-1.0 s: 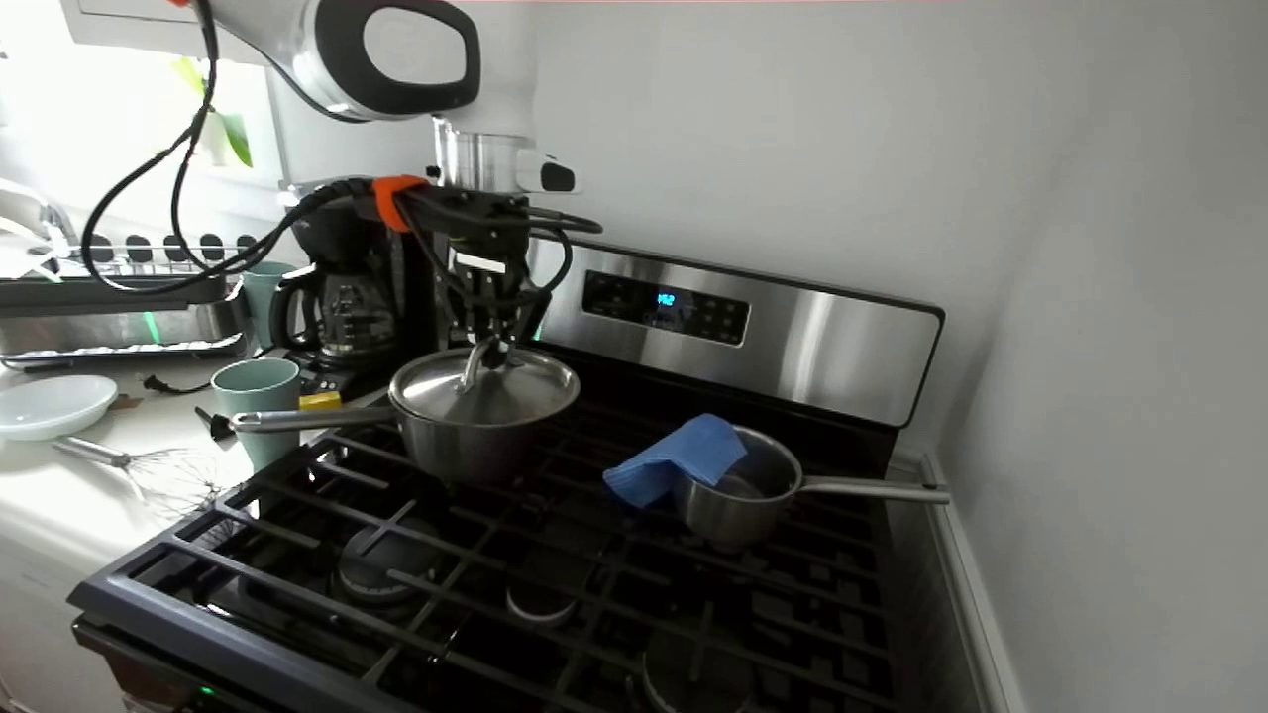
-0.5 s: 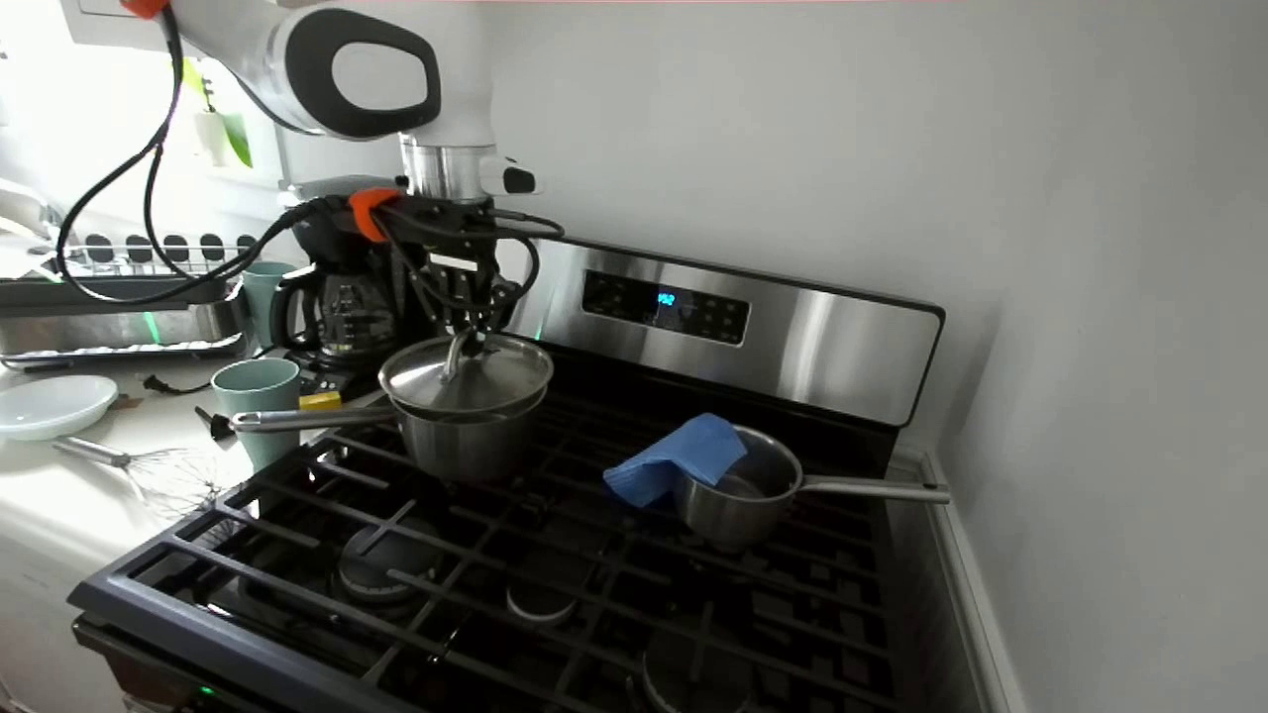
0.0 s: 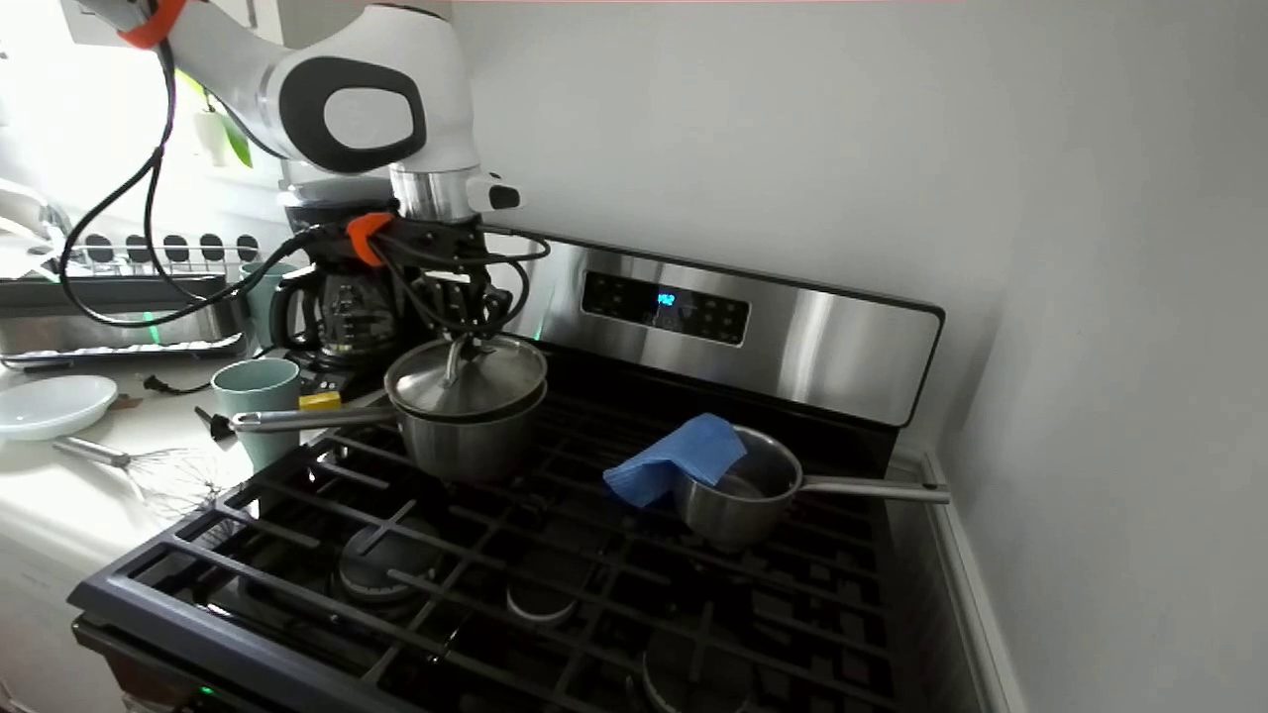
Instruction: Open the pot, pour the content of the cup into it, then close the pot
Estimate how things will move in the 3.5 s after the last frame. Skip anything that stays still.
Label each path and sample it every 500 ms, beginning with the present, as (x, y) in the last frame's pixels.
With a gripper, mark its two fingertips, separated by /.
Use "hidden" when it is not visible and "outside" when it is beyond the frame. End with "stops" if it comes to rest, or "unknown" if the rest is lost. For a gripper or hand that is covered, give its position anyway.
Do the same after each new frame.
gripper: (475, 361)/(469, 360) (478, 368)/(472, 367) (480, 372)/(474, 371) (482, 374)/(476, 373) (486, 376)/(473, 374) (512, 355)/(469, 346) (496, 280)/(438, 263) (478, 224)/(420, 201)

